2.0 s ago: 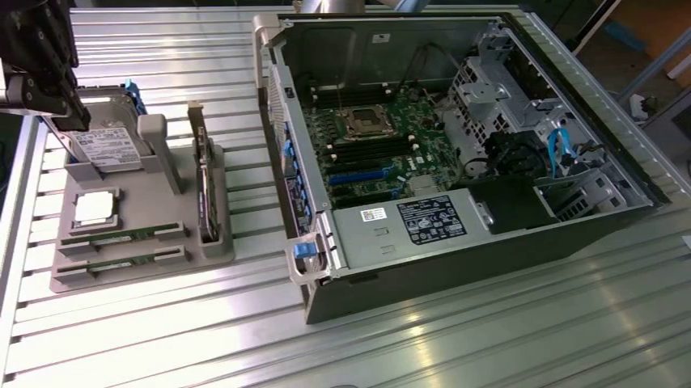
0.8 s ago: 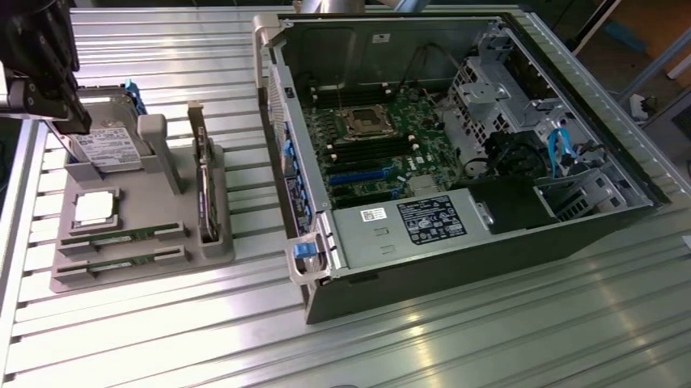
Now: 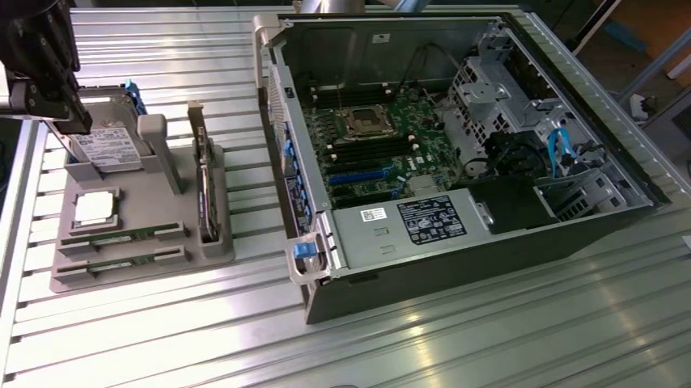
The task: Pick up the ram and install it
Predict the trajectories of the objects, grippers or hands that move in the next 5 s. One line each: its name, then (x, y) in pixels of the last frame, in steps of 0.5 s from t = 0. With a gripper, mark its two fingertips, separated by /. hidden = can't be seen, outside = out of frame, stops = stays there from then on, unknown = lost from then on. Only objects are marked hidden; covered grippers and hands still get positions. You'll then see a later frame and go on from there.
gripper: (81, 124)/(81, 125) (81, 124)/(81, 125) (81, 126)/(80, 126) (80, 127)/(80, 127) (80, 127)/(80, 128) (80, 127)/(80, 128) (80, 128)/(80, 129) (80, 134)/(79, 134) (79, 135)/(79, 136) (81, 129)/(79, 142) (81, 131)/(79, 143)

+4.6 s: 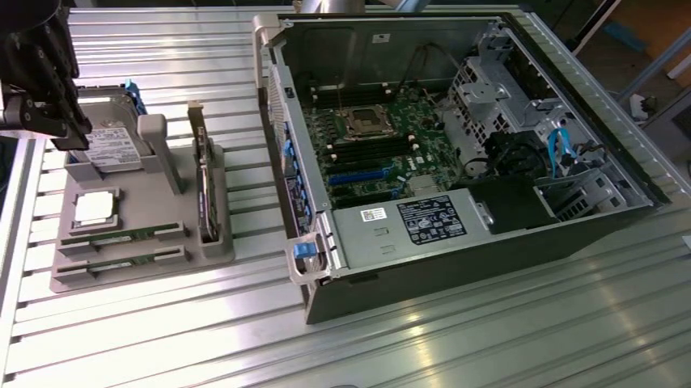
gripper: (81, 129)/(79, 142) (82, 133)/(80, 146) (85, 139)/(83, 152) (87, 145)/(85, 158) (89, 150)/(87, 163) (90, 154)/(89, 167) (91, 155)/(89, 167) (91, 155)/(89, 168) (95, 161)/(93, 174) (99, 168)/(97, 180) (102, 172)/(100, 184)

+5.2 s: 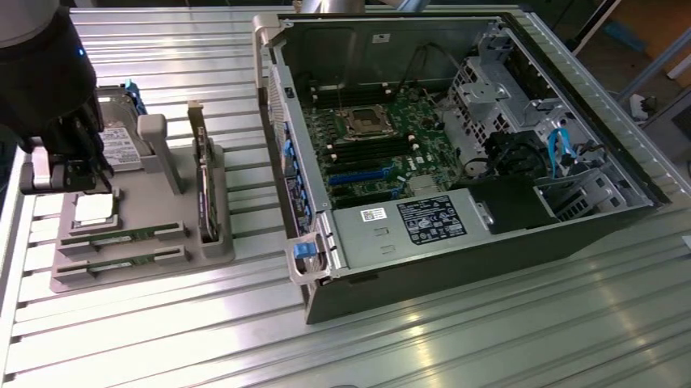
gripper: (102, 173)/(101, 185) (103, 173)/(101, 186) (102, 175)/(101, 187) (102, 179)/(101, 191) (102, 182)/(101, 194) (102, 183)/(101, 195) (102, 182)/(101, 195) (102, 186)/(101, 199) (102, 194)/(101, 207) (105, 201)/(104, 214) (108, 208)/(107, 221)

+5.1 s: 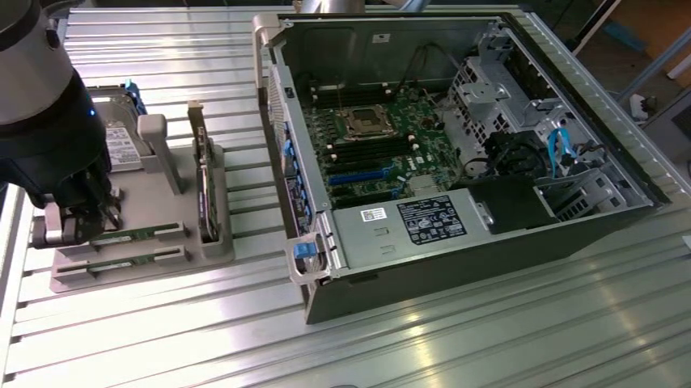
gripper: (109, 209)/(108, 222) (109, 210)/(108, 223) (113, 214)/(112, 227) (116, 218)/(115, 230) (119, 222)/(118, 234) (122, 225)/(121, 238) (124, 228)/(123, 240) (126, 231)/(125, 243) (128, 233)/(127, 245) (130, 236)/(129, 248) (132, 239)/(131, 250)

